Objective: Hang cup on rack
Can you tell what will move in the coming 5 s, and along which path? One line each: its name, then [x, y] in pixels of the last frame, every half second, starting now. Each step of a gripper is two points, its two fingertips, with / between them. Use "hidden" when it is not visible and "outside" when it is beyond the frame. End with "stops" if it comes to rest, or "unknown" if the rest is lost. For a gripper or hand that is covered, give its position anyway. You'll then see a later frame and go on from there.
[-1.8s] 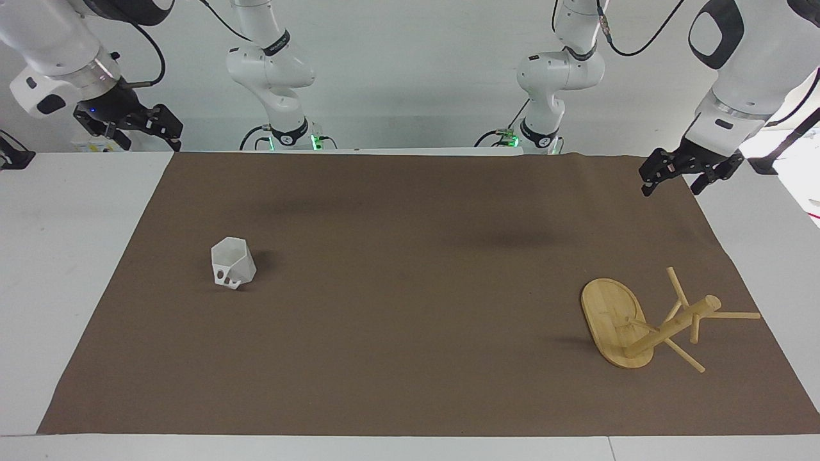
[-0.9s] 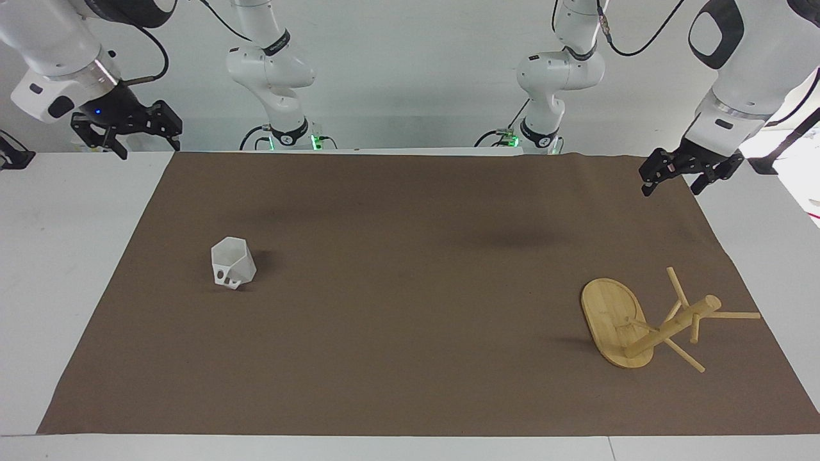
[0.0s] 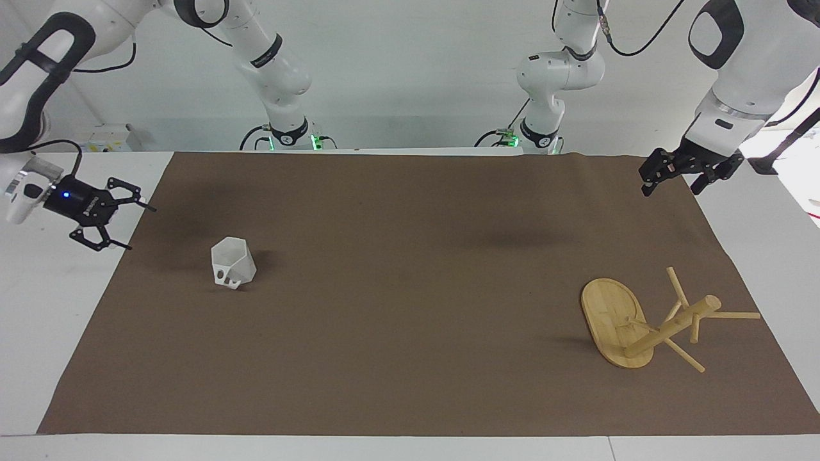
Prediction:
white faceted cup: [233, 262] [233, 262] [233, 262] [233, 262] [233, 262] [233, 262] [234, 261] [235, 261] [240, 259] [268, 259] [346, 257]
robot's left gripper: [648, 192]/[694, 190] [648, 192]/[694, 190] [648, 192]/[694, 190] [648, 192]/[694, 190] [648, 192]/[694, 190] [648, 192]/[694, 190] [653, 191]/[698, 189] [665, 190]/[710, 186] [664, 191]/[708, 188] [658, 193]/[703, 189] [647, 203]/[688, 196]
robot's right gripper: [136, 250]/[157, 215] [172, 273]/[188, 240] [204, 277]/[215, 245] [215, 274]/[226, 243] [224, 278]/[235, 246] [230, 279]/[241, 247] [233, 277]/[244, 246] [239, 278]/[250, 246] [247, 274]/[255, 249] [273, 275]/[280, 247] [366, 281]/[371, 250]

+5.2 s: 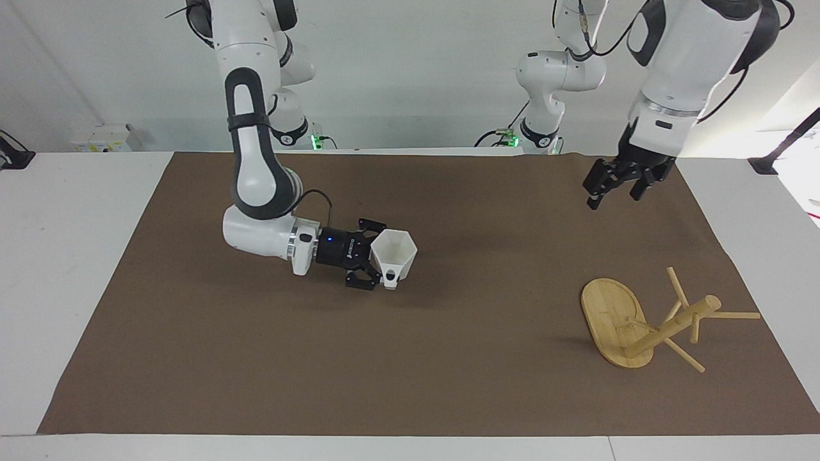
white faceted cup: [393, 256] [439, 234] [446, 233] [448, 234] [452, 234] [453, 239] [469, 255] [505, 284] [537, 296] [556, 292] [590, 308]
robot's left gripper: [594, 206]/[634, 197] [495, 201]/[530, 193] [461, 222]/[494, 211] [460, 228]/[478, 222] [467, 227]/[469, 227] [468, 229]/[469, 229] [482, 235]/[484, 235] [508, 280]/[509, 279] [549, 280]/[549, 280] [561, 278]/[561, 278] [594, 295]/[594, 295]
robot's right gripper: [400, 277]/[406, 246] [441, 257]/[448, 226] [450, 254]/[458, 223] [450, 255]/[458, 225] [452, 254]/[460, 223] [440, 260]/[452, 222] [358, 275]/[371, 236] [285, 279]/[298, 240] [235, 269]/[256, 230] [181, 236]/[220, 206] [132, 150]/[183, 141]

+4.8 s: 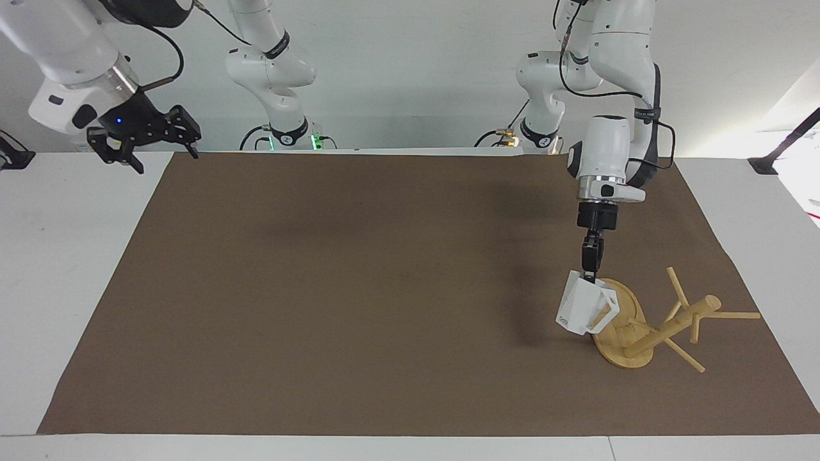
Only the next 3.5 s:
white faceted cup: [586, 303] [598, 316] [609, 320] [623, 323] [633, 325] [631, 330] stops
robot's left gripper: [589, 289]/[589, 289] [601, 303]/[601, 303] [611, 306]/[611, 305] [635, 312]/[633, 307] [648, 306]/[646, 288] [642, 267]/[644, 244] [635, 224]/[655, 201] [636, 174]/[678, 169]
robot's right gripper: [145, 174]/[195, 159] [125, 140]/[174, 138] [130, 147]/[177, 150] stops

